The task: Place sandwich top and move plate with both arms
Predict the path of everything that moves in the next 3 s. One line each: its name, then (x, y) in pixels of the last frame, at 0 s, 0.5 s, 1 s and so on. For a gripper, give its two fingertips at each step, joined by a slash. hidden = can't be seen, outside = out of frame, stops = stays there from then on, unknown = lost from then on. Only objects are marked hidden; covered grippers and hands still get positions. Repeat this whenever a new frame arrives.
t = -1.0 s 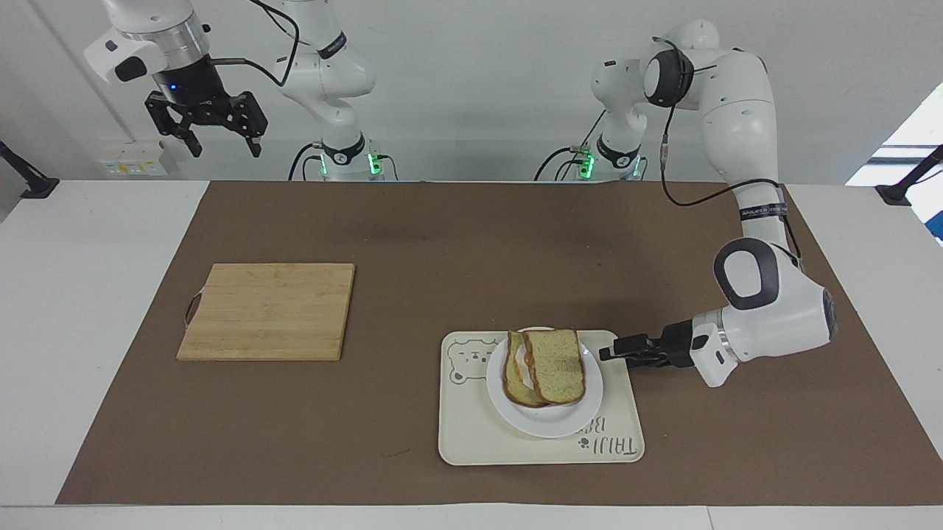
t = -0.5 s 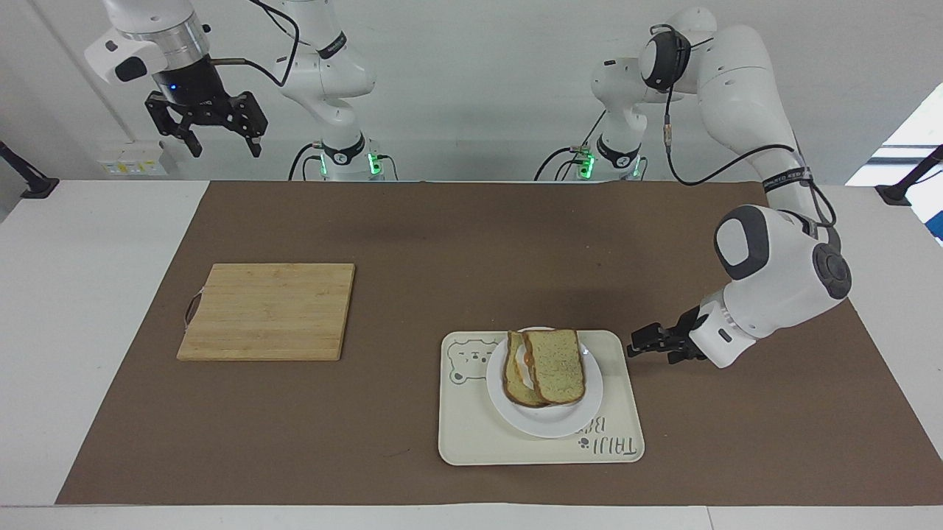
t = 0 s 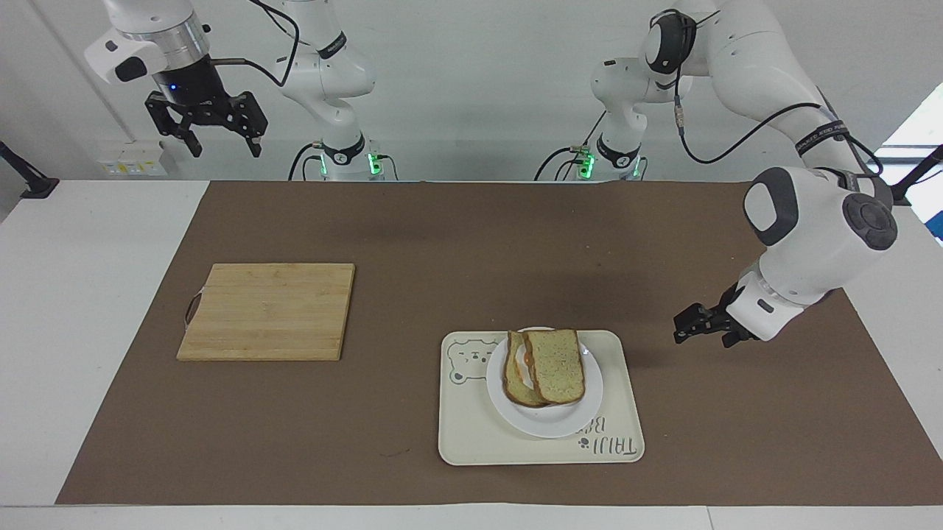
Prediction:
robot's left gripper: (678, 339)/(722, 342) (713, 304)/(763, 306) (725, 244)/(777, 246) (725, 197)/(776, 198) (718, 185)/(769, 186) stops

